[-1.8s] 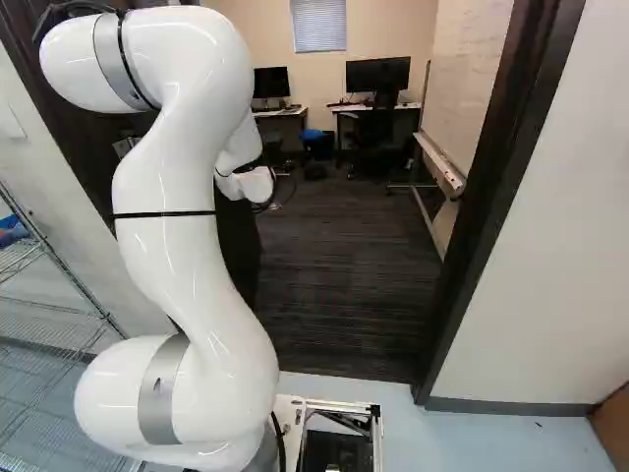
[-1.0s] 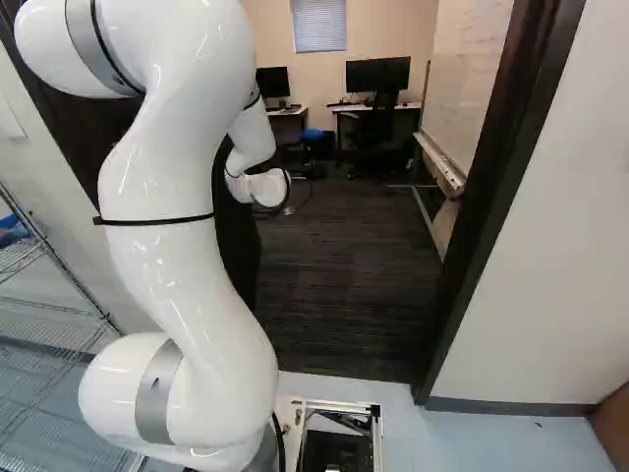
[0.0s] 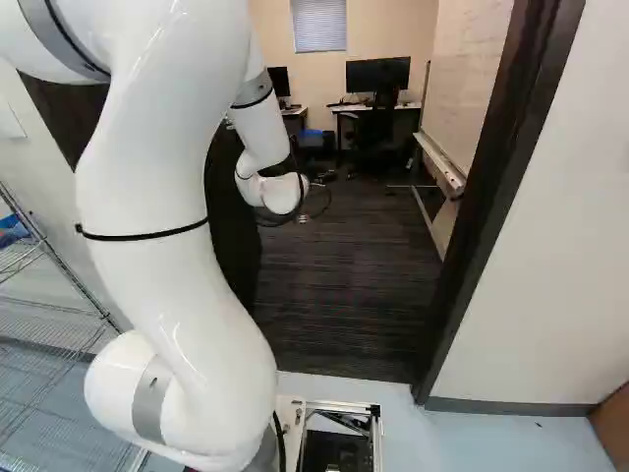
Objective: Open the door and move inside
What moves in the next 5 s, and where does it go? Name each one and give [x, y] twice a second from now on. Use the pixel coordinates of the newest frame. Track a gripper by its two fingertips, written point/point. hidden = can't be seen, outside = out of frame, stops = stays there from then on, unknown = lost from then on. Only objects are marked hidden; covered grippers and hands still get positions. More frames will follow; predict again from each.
black robot gripper: [335, 172]/[335, 178] [333, 178]/[333, 184] [330, 184]/[331, 190] [327, 192]/[328, 198] [323, 208]/[324, 215] [320, 220]/[321, 228] [319, 225]/[320, 233] stops

